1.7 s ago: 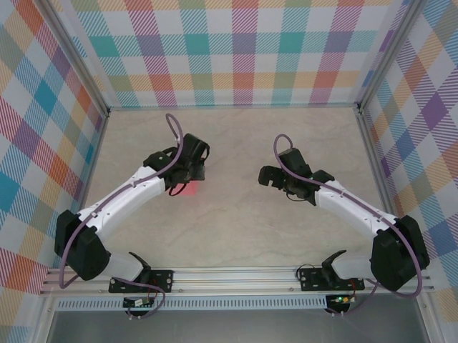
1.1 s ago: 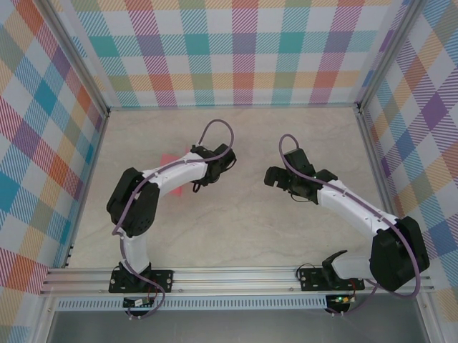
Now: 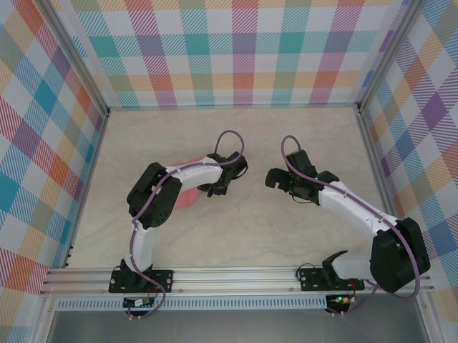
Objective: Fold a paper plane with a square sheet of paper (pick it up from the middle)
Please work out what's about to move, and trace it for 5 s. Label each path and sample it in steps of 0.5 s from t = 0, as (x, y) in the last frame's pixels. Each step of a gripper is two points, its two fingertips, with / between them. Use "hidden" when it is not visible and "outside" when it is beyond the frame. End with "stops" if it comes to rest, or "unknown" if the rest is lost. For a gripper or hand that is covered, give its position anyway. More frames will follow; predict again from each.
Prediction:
pink sheet of paper: (187, 183) (183, 185) (190, 181) (199, 180) (200, 181) (201, 183) (219, 196) (231, 205) stops
robot's left gripper: (203, 186)/(211, 188) (204, 187)/(212, 188) (201, 174)/(210, 172) (166, 172)/(182, 163) (157, 196)/(172, 181) (155, 197)/(172, 180) (159, 195)/(177, 180) (184, 190)/(200, 179) (224, 192)/(232, 188) (220, 194)/(228, 190) (219, 193)/(227, 190)
robot's right gripper: (271, 180)/(295, 187) (270, 181)/(294, 188) (255, 178)/(276, 184) (222, 176)/(241, 177) (196, 181)/(207, 181) (193, 184)/(204, 182) (207, 195)/(218, 193) (227, 203)/(240, 202) (248, 198)/(264, 202) (241, 200)/(256, 206) (236, 213)/(249, 219)

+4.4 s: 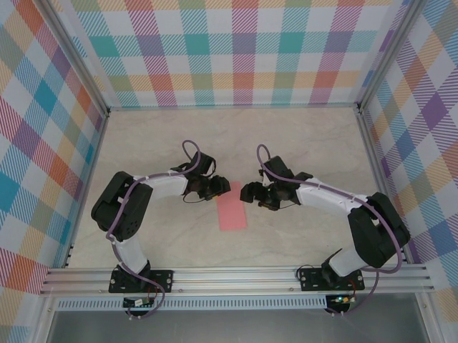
robot's right gripper: (243, 199)/(258, 204) (237, 211)/(250, 216) (234, 221)/(246, 227) (236, 221)/(245, 226) (241, 219)/(242, 219) (233, 211)/(234, 212) (227, 210)/(229, 210) (225, 209)/(227, 210) (224, 209)/(226, 209) stops

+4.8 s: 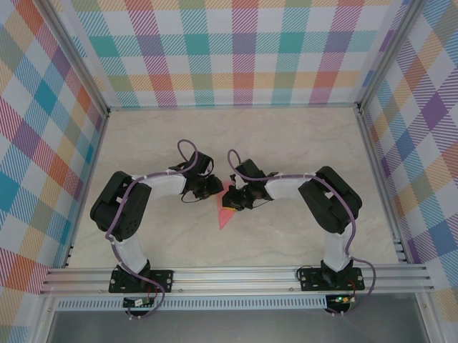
robot's left gripper: (215, 192)/(220, 190) (215, 192)/(220, 190) (215, 192)/(220, 189) (202, 191)/(207, 187) (204, 197)/(209, 194) (215, 204)/(217, 203) (219, 208)/(219, 208) stops
robot's right gripper: (222, 207)/(224, 207) (221, 208)/(223, 208) (221, 207)/(224, 208) (218, 206)/(224, 208) (219, 207)/(224, 208) (223, 208)/(223, 208) (223, 208)/(223, 208) (223, 208)/(223, 208) (223, 208)/(223, 208) (227, 206)/(227, 207) (232, 213)/(232, 213)

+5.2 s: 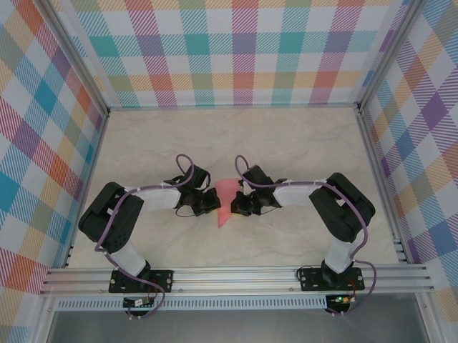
robot's left gripper: (219, 207)/(219, 207) (219, 207)/(219, 207) (219, 207)/(219, 207) (219, 207)/(219, 207) (219, 207)/(219, 207) (219, 203)/(221, 202) (225, 214)/(227, 213) (222, 219)/(224, 218) stops
robot's right gripper: (232, 211)/(232, 212) (235, 208)/(235, 208) (238, 204)/(238, 204) (242, 199)/(242, 199) (230, 206)/(230, 206) stops

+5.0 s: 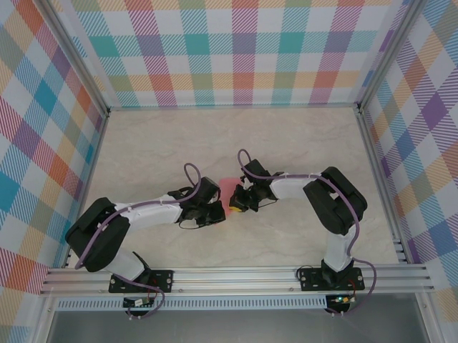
robot's right gripper: (231, 208)/(231, 208) (231, 208)/(231, 208) (231, 208)/(231, 208) (231, 205)/(231, 205) (225, 211)/(225, 211) (224, 215)/(224, 215) (229, 210)/(229, 210) (246, 196)/(246, 196) (234, 205)/(234, 205) stops

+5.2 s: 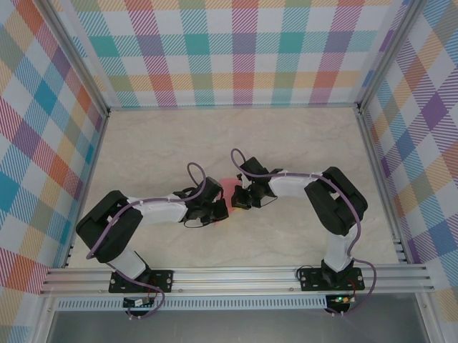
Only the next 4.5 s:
robot's left gripper: (225, 215)/(225, 215) (219, 220)/(220, 220) (215, 223)/(215, 223) (210, 226)/(211, 226) (213, 211)/(215, 210) (215, 206)/(216, 206) (215, 207)/(215, 207) (212, 208)/(214, 207) (212, 208)/(214, 207) (209, 209)/(212, 208)
robot's right gripper: (233, 207)/(233, 207) (232, 207)/(232, 207) (231, 208)/(231, 208) (231, 207)/(231, 207) (228, 194)/(236, 197) (237, 196)/(246, 200) (234, 200)/(242, 204) (233, 200)/(241, 204) (229, 201)/(234, 204) (229, 203)/(229, 203)

